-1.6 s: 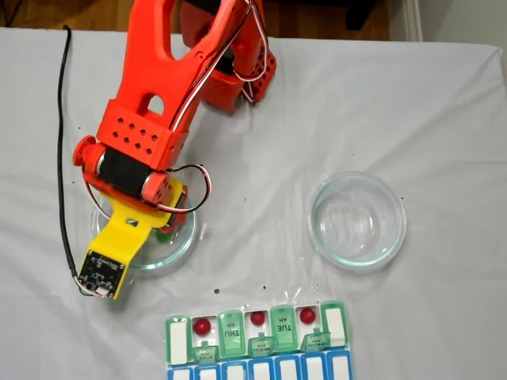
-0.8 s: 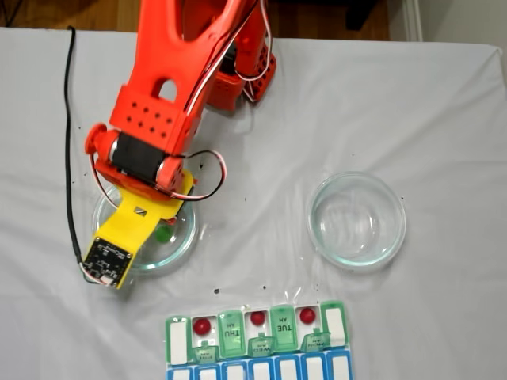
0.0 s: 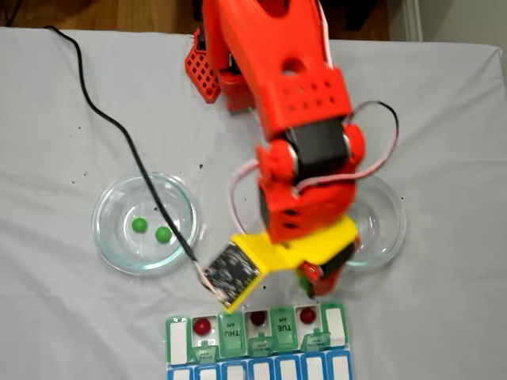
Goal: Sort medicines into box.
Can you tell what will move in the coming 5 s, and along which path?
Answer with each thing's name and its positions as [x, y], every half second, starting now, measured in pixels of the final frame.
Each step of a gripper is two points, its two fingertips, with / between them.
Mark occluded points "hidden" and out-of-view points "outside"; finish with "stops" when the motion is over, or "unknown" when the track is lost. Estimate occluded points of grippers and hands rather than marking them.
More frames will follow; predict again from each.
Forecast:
green pill: [305, 283] [304, 309] [303, 326] stops
gripper: [298, 281]/[305, 289] [298, 309]/[303, 318] [304, 325]/[309, 333] [296, 302]/[314, 325] [182, 280]/[182, 280] [167, 232]/[167, 236] [158, 231]/[156, 248] [159, 229]/[158, 250] [158, 230]/[157, 252] [163, 225]/[163, 246] [164, 230]/[164, 250]

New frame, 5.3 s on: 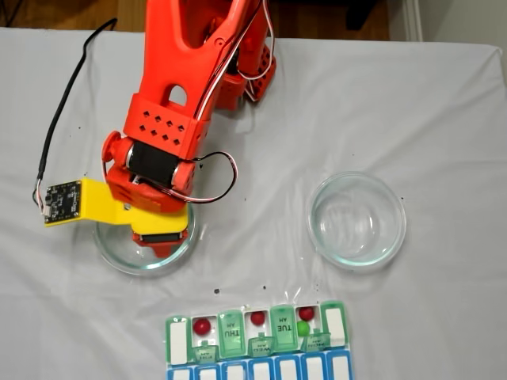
gripper: [168, 228]/[169, 249] [170, 225]/[170, 235] [165, 225]/[167, 234] [175, 262]/[177, 271] [239, 297]/[243, 306] [241, 321]/[245, 330] [246, 318]/[252, 326] [255, 317]/[260, 325] [259, 322]/[265, 330] [252, 319]/[258, 328] [247, 319]/[261, 344]

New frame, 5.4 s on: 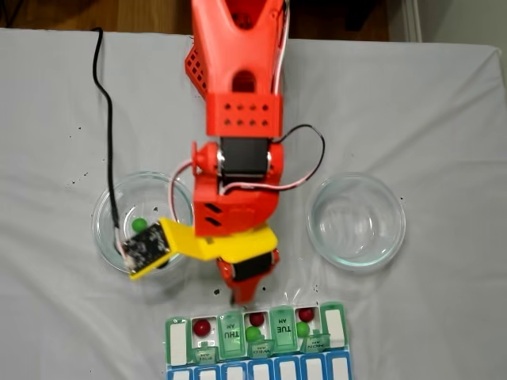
green pill: [139, 226] [139, 226] [139, 226] hidden hidden hidden hidden hidden hidden [162, 262] hidden
gripper: [234, 294]/[238, 302] [147, 218]/[147, 218] [131, 206]/[135, 217] [136, 208]/[150, 229] [133, 215]/[150, 239] [135, 221]/[148, 239] [133, 224]/[141, 236] [139, 221]/[144, 228] [143, 225]/[147, 232] [186, 295]/[188, 303] [199, 341]/[201, 350]

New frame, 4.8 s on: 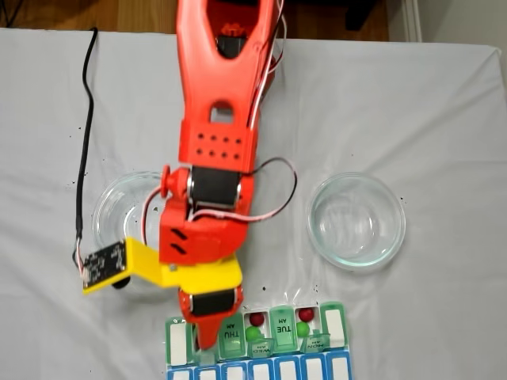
green MON lid: [316, 342] [316, 342] [316, 342] [316, 342] [316, 342] [316, 341] [314, 337] [312, 332] [311, 330] stops
green FRI lid: [205, 354] [205, 357] [206, 367] [205, 355] stops
gripper: [200, 332]/[202, 341] [199, 342]/[201, 350] [199, 337]/[207, 362] [215, 354]/[216, 355] [344, 362]/[344, 362] [329, 346]/[329, 346] [320, 340]/[320, 341] [303, 319]/[303, 319] [306, 300]/[306, 300] [308, 288]/[308, 288] [283, 360]/[283, 360]

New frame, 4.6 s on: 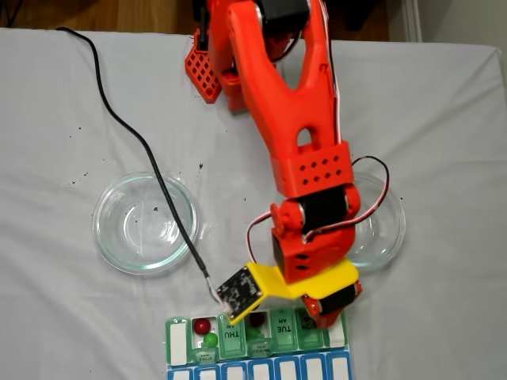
green WED lid: [261, 348] hidden [261, 348] [259, 335] stops
gripper: [308, 302]/[308, 302] [280, 367]/[280, 367] [249, 362]/[249, 362] [260, 333]/[261, 333] [264, 327]/[264, 327] [244, 337]/[244, 337] [254, 323]/[254, 324] [261, 291]/[261, 291] [259, 306]/[259, 306] [184, 368]/[184, 368] [199, 372]/[199, 372]

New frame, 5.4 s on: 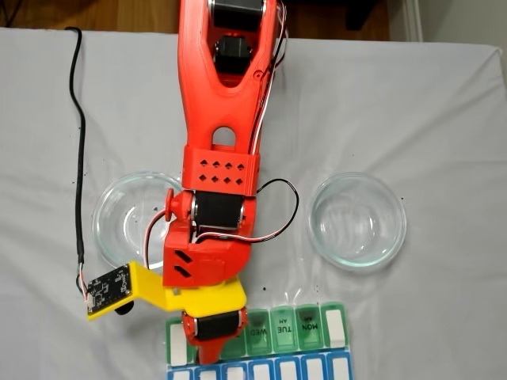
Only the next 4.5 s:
green FRI lid: [205, 350] [205, 340] stops
gripper: [202, 361]/[202, 361] [205, 336]/[205, 336] [203, 330]/[203, 330] [212, 314]/[212, 314] [219, 297]/[219, 297] [219, 288]/[219, 288] [216, 287]/[216, 287] [216, 284]/[216, 284] [211, 277]/[211, 277] [212, 276]/[212, 276]

